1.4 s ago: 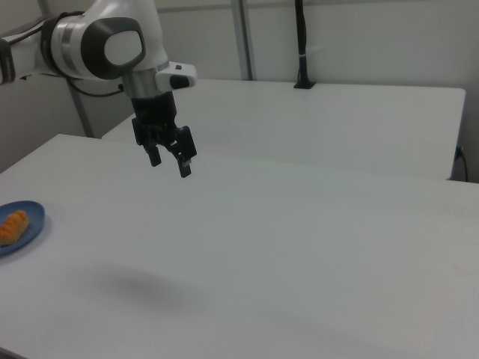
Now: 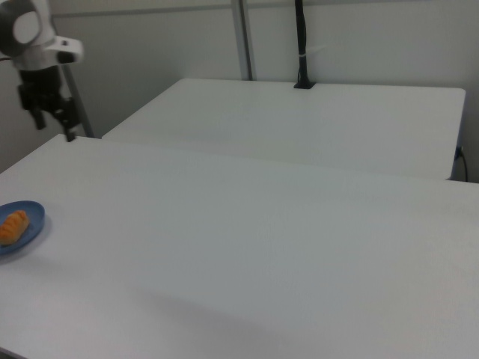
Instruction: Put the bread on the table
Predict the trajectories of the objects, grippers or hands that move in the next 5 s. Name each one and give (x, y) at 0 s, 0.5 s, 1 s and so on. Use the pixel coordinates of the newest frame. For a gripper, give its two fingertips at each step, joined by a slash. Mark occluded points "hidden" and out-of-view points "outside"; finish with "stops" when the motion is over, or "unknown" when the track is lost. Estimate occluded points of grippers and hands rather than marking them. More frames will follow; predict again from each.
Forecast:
twisted golden bread: (12, 227) (12, 227) (12, 227) (12, 227) (12, 226) (9, 213) (7, 200) (46, 186) (93, 173) (140, 159) (218, 211)
gripper: (71, 139)/(43, 128) (25, 151)/outside (24, 185)/outside (28, 212)/(3, 207) (24, 220)/outside (19, 228)/(6, 226) (15, 204)/(9, 203) (7, 164)/(3, 163) (49, 156)/(44, 155) (150, 162)/(145, 161) (233, 205)/(228, 204)

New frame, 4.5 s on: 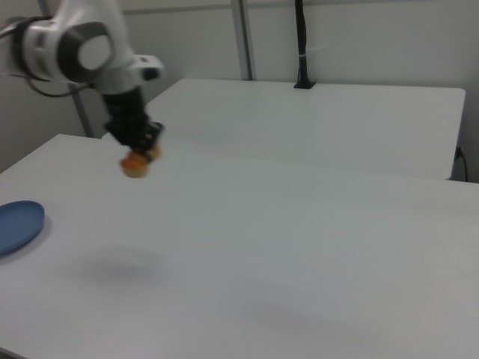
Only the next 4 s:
twisted golden bread: (141, 159) (219, 212) (282, 266) (317, 322) (328, 343) stops
gripper: (151, 162)/(146, 161) (234, 206)/(228, 205) (296, 275)/(290, 274) (333, 339)/(327, 337) (350, 355)/(323, 350) (360, 356)/(313, 348) (353, 316)/(308, 305) (266, 195)/(230, 183) (211, 173)/(183, 162)

